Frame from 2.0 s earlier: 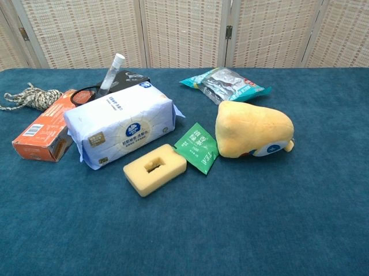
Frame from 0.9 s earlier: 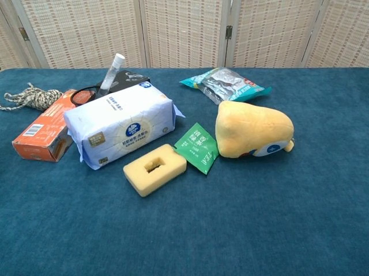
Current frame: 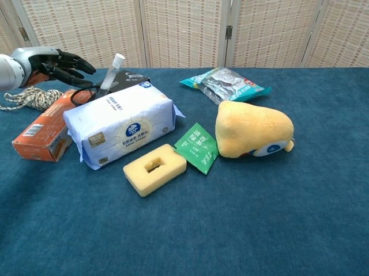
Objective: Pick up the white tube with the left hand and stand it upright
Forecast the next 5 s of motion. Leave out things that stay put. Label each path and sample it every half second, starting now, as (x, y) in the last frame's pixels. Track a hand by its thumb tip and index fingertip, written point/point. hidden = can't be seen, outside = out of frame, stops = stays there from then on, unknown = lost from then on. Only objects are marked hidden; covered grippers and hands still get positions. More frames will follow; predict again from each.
translucent tube with white cap: (104, 88) (104, 88) (104, 88) (104, 88) (105, 86) (100, 71) (65, 41) (50, 24) (44, 26) (56, 21) (46, 23)
left robot hand: (92, 85)/(95, 71) (105, 85)/(105, 74) (109, 85)/(108, 75) (110, 85)/(108, 75) (109, 83)/(108, 74) (101, 67)/(98, 58) (60, 27)/(57, 20) (33, 2)/(31, 1) (39, 14)/(38, 6) (41, 2)/(37, 1) (44, 17)/(40, 7)

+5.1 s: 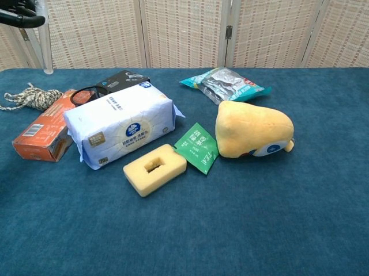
translucent tube with white cap: (43, 24) (59, 17) (42, 18) (46, 17) (53, 16) (43, 23) (56, 21) (63, 32) (72, 47) (79, 69) (91, 88)
left robot hand: (44, 21)/(41, 8) (42, 0)/(38, 0) (40, 9)/(37, 0) (42, 9)/(39, 1) (39, 4)/(36, 1) (40, 16)/(36, 6) (40, 0)/(36, 0) (56, 13)/(52, 7) (68, 31)/(64, 24) (78, 64)/(74, 51) (74, 80)/(76, 62)

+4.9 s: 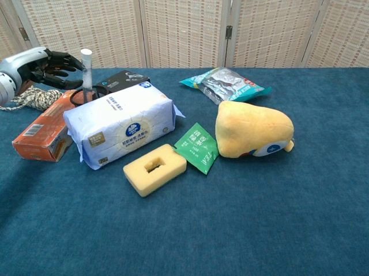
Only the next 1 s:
translucent tube with white cap: (88, 87) (103, 92) (103, 92)
left robot hand: (82, 83)/(85, 69) (42, 67)/(43, 34) outside

